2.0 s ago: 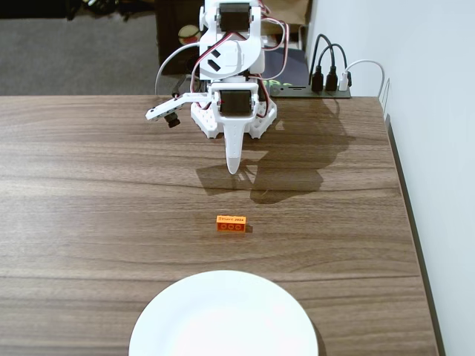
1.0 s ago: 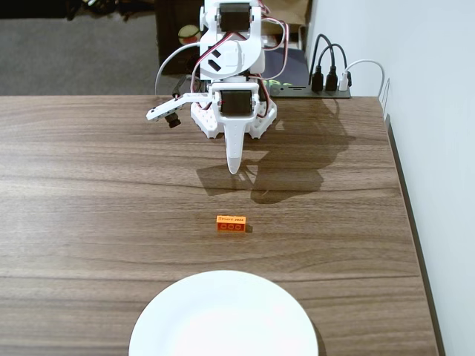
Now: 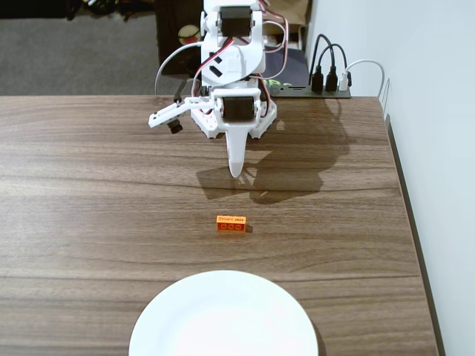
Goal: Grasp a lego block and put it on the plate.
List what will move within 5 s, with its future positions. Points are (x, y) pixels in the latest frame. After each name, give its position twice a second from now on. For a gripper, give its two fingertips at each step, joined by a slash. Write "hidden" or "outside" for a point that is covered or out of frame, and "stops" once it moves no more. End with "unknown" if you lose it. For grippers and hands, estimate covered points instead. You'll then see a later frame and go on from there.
orange lego block: (231, 224) (231, 224) (231, 224) (231, 224) (231, 224) (231, 224) (231, 224) (231, 224) (229, 222) (228, 221) (215, 252)
gripper: (236, 176)/(236, 176) (229, 183)/(229, 183) (221, 196)/(221, 196) (221, 198)/(221, 199) (221, 201)/(221, 202) (218, 205)/(217, 206) (220, 213)/(214, 223) (227, 216)/(223, 226) (227, 219)/(225, 223) (224, 219)/(222, 223) (205, 231)/(204, 233)

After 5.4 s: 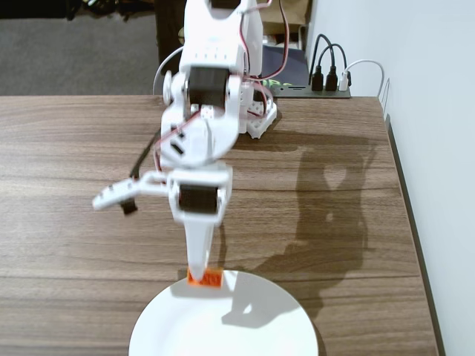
orange lego block: (205, 277) (211, 292) (218, 306) (221, 314) stops
gripper: (200, 276)/(199, 278) (220, 303)/(219, 306) (221, 308)/(219, 312) (221, 309)/(216, 322) (220, 267)/(215, 278) (224, 220)/(224, 220) (232, 193)/(232, 193) (234, 182)/(234, 182) (234, 175)/(234, 175) stops

